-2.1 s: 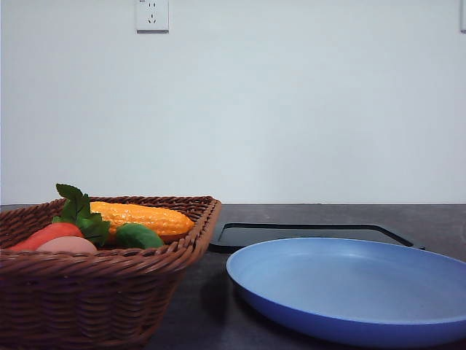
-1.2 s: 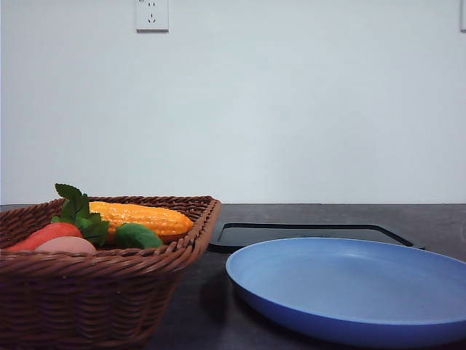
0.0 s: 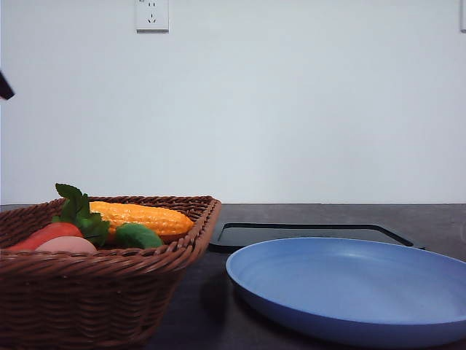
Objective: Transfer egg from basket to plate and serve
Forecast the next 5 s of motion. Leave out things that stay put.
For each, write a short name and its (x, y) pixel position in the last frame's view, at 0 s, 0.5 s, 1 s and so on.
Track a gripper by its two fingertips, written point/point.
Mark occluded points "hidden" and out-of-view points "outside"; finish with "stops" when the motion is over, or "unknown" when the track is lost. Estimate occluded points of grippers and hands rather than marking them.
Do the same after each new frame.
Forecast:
brown egg: (66, 254) (66, 254) (66, 254) (66, 254) (66, 254) (66, 254) (66, 254) (62, 254) (71, 219) (199, 82) (306, 78)
blue plate: (360, 290) (360, 290) (360, 290) (365, 283) (375, 256) (385, 216) (390, 195) (389, 194) (381, 185) (361, 166) (352, 173)
robot's left gripper: outside/(12, 94) outside/(23, 87) outside/(25, 86) (0, 118)/(30, 81) (31, 136)/(68, 91) (75, 221)/(123, 204) (71, 280)/(121, 274) (70, 293)/(100, 291) (82, 261)/(94, 260) (232, 68)/(244, 61) (343, 95)/(359, 86)
robot's right gripper: outside outside (442, 275)/(465, 286) (448, 277)/(448, 277) (463, 192)/(463, 192) outside outside outside outside (447, 149)/(447, 149) (447, 164)/(447, 164)

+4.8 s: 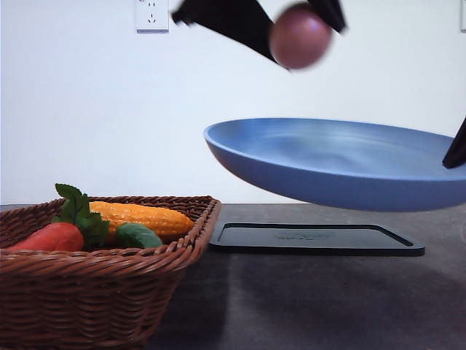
brown egg: (300, 36) (316, 141) (318, 141) (336, 145) (363, 157) (363, 171) (335, 187) (325, 217) (323, 222) stops
blue plate: (349, 164) (356, 187) (353, 179) (350, 177) (344, 183) (330, 185) (320, 190) (313, 217) (315, 224) stops
robot's left gripper: (321, 40)/(336, 29) (347, 147)/(363, 140) (345, 153)/(369, 145) (345, 147)/(396, 128) (323, 113)/(372, 87) outside outside outside outside outside outside
robot's right gripper: (439, 153)/(439, 153) (462, 175)/(462, 175) (458, 171)/(458, 171) (456, 168)/(456, 168) (456, 195)/(456, 195) (407, 180)/(407, 180) (378, 188)/(378, 188) (367, 218)/(367, 218) (366, 218)/(380, 227) (376, 169)/(382, 172) (383, 65)/(383, 65)

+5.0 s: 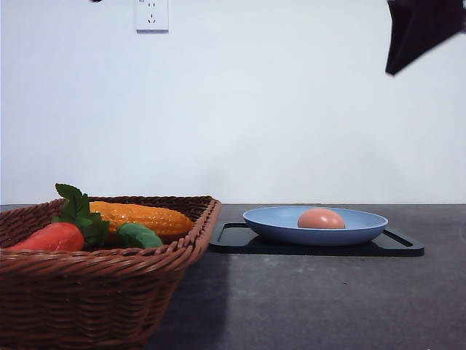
robot's left gripper: outside (47, 45)/(47, 45) (5, 61)/(5, 61) (4, 52)/(4, 52) outside outside outside outside stops
robot's right gripper: (384, 67)/(384, 67) (369, 33)/(369, 33) (367, 70)/(367, 70) (363, 59)/(363, 59) (364, 59)/(364, 59) (363, 59)/(363, 59) (363, 59)/(363, 59) (363, 59)/(363, 59) (363, 59)/(363, 59) (415, 17)/(415, 17) outside

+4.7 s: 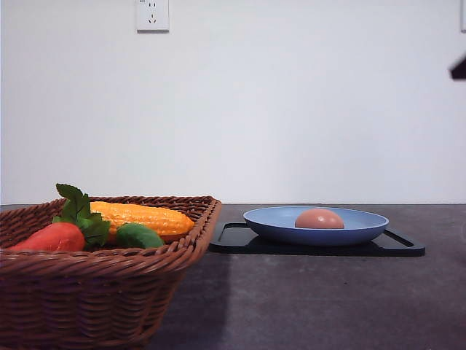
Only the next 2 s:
robot's right gripper: (450, 51)/(450, 51) outside outside stops

